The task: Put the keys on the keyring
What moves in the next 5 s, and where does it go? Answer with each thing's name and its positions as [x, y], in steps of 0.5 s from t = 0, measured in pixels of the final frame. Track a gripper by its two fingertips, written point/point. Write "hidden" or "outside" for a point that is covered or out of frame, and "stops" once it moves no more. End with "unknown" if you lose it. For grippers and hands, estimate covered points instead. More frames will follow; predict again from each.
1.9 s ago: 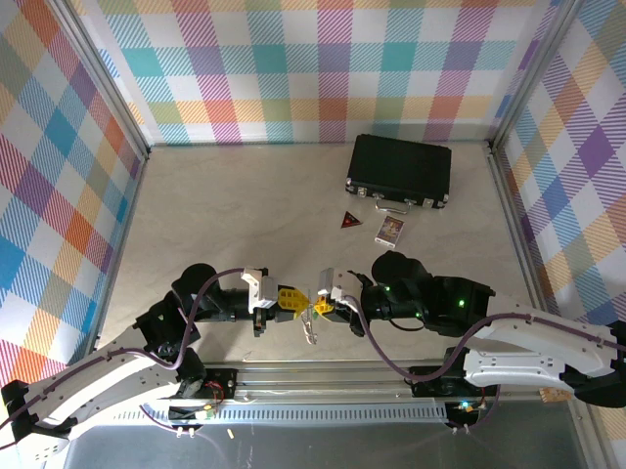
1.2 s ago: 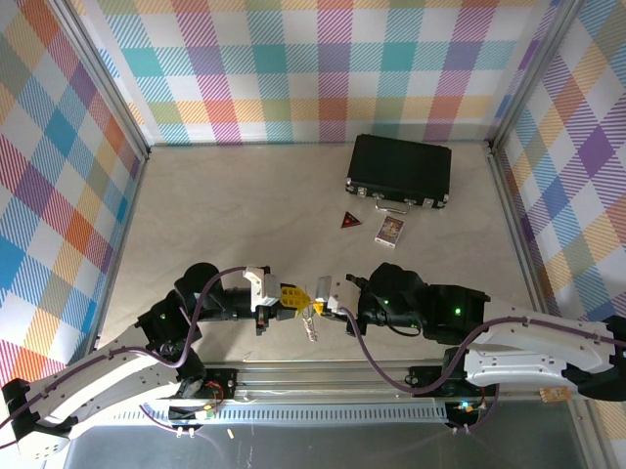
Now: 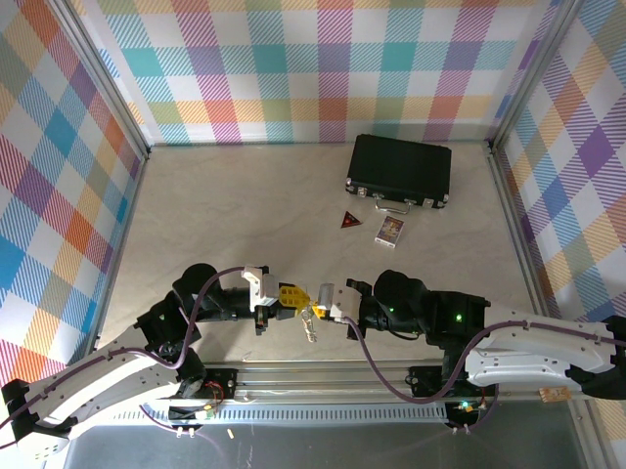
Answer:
metal keyring with small rings: [308, 317] [309, 315] [308, 315] [309, 312] [311, 310] [310, 311] [308, 315] [305, 315] [314, 308] [321, 307] [322, 309]
key with green tag: [315, 309] [316, 309] [316, 309] [316, 307] [317, 304] [315, 305] [313, 307] [311, 310] [319, 304] [326, 299] [325, 299]
robot's left gripper: [308, 298]/[308, 299] [308, 296]/[308, 297] [308, 294]/[308, 295] [307, 294]/[307, 295] [309, 292]/[309, 293] [308, 293]/[308, 294] [308, 294]/[308, 295] [309, 296]/[309, 297] [311, 287]/[312, 294] [314, 280]/[316, 293] [317, 284]/[318, 297]
robot's right gripper: [314, 307]/[314, 307] [314, 312]/[315, 305] [314, 314]/[315, 309] [317, 318]/[318, 306] [328, 307]/[331, 288] [319, 305]/[320, 292] [316, 306]/[316, 300] [314, 305]/[314, 304] [320, 299]/[320, 299] [330, 295]/[330, 295] [329, 298]/[329, 298]

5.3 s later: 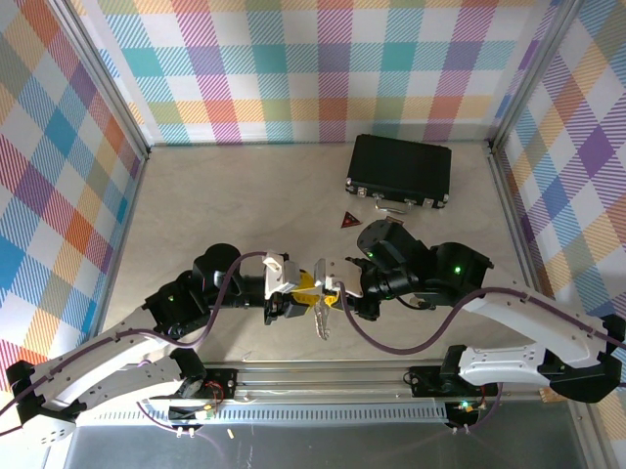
robot's right gripper: [327, 300]/[327, 299] [327, 301]/[327, 301] [322, 298]/[322, 286] [331, 301]/[333, 282] [325, 298]/[326, 284] [323, 295]/[323, 295] [328, 295]/[328, 295] [329, 299]/[329, 288] [326, 296]/[327, 287] [323, 294]/[323, 294] [324, 305]/[323, 294]

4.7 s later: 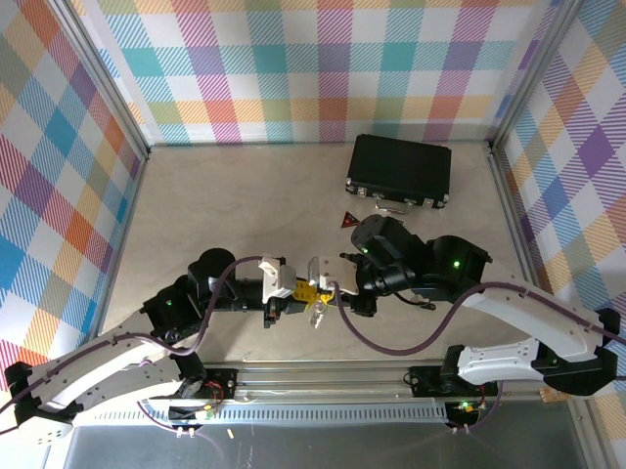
key with green tag: hidden [326, 298] [332, 305] hidden [327, 298] hidden hidden [329, 300] hidden [338, 310] hidden

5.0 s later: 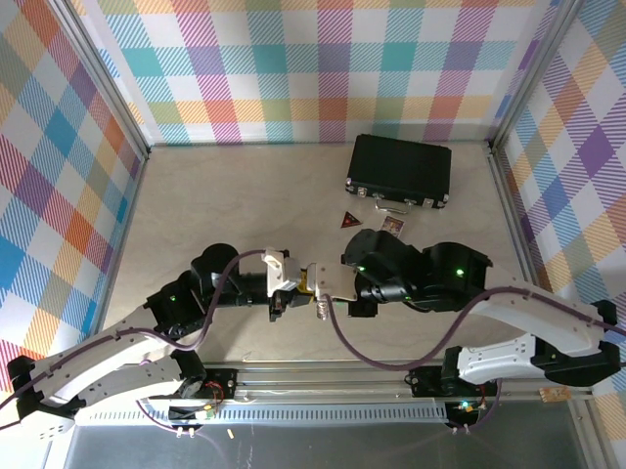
metal keyring with small rings: [322, 299] [321, 314] [321, 313] [322, 303] [319, 312] [318, 310] [313, 313] [310, 308] [307, 316] stops
key with green tag: hidden hidden [329, 299] [330, 297] [328, 300] [323, 303] [318, 302] hidden [318, 298] [315, 307] [314, 306]
robot's left gripper: [323, 285]/[324, 288] [321, 295]/[322, 296] [322, 295]/[322, 296] [319, 295]/[319, 296] [316, 296]/[316, 297] [317, 298]/[316, 299] [313, 297]/[313, 298] [310, 293]/[310, 294] [307, 299]/[307, 300] stops
robot's right gripper: [327, 290]/[327, 289] [326, 297]/[326, 295] [326, 302]/[326, 291] [327, 303]/[328, 292] [332, 310]/[333, 291] [320, 306]/[320, 290] [314, 297]/[314, 296] [313, 292]/[313, 292] [315, 299]/[316, 289] [318, 301]/[318, 295] [314, 302]/[314, 300]

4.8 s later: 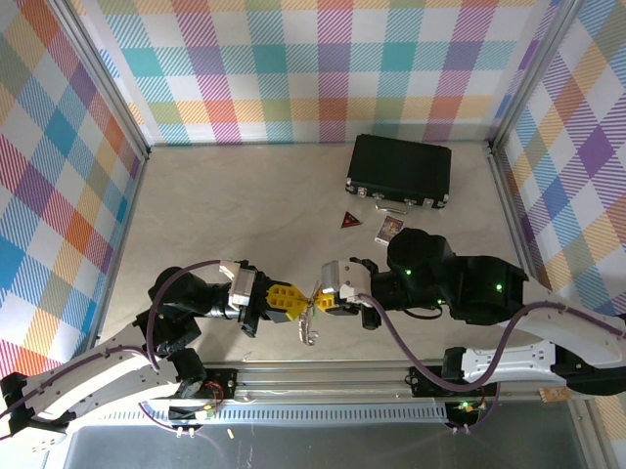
metal keyring with small rings: [308, 315] [309, 314] [309, 313] [310, 313] [309, 313] [308, 322] [313, 309] [309, 321] [303, 321] [298, 321] [297, 319]
robot's right gripper: [316, 299]/[316, 298] [322, 315]/[321, 293] [311, 306]/[310, 297] [308, 295]/[308, 295] [309, 296]/[309, 295] [312, 305]/[311, 293] [316, 304]/[316, 295] [314, 302]/[314, 301] [309, 311]/[309, 310] [324, 312]/[322, 293] [311, 303]/[311, 297]

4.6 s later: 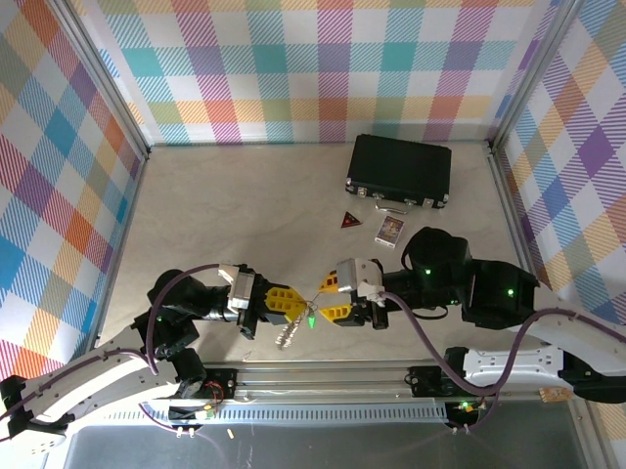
metal keyring with small rings: [296, 321] [298, 319] [299, 316] [300, 313] [295, 316] [290, 320] [287, 322] [292, 320] [295, 315] [297, 307] [299, 296]
key with green tag: [311, 317] [310, 312] [308, 307] [307, 302] [305, 308] [304, 315] [302, 319] [301, 318] [303, 315] [304, 308] [303, 296]
robot's left gripper: [306, 304]/[305, 305] [307, 302]/[307, 303] [304, 291]/[305, 293] [301, 296]/[301, 297] [302, 302]/[302, 304] [302, 305]/[302, 307] [302, 309]/[302, 310] [299, 305]/[299, 307] [300, 301]/[300, 302] [298, 299]/[298, 301] [298, 281]/[298, 282]
robot's right gripper: [321, 310]/[320, 292] [311, 301]/[311, 299] [306, 292]/[306, 291] [309, 307]/[308, 291] [317, 309]/[316, 292] [310, 308]/[310, 306] [305, 316]/[304, 302] [320, 323]/[318, 303] [310, 320]/[309, 304] [303, 313]/[303, 308] [315, 306]/[322, 275]

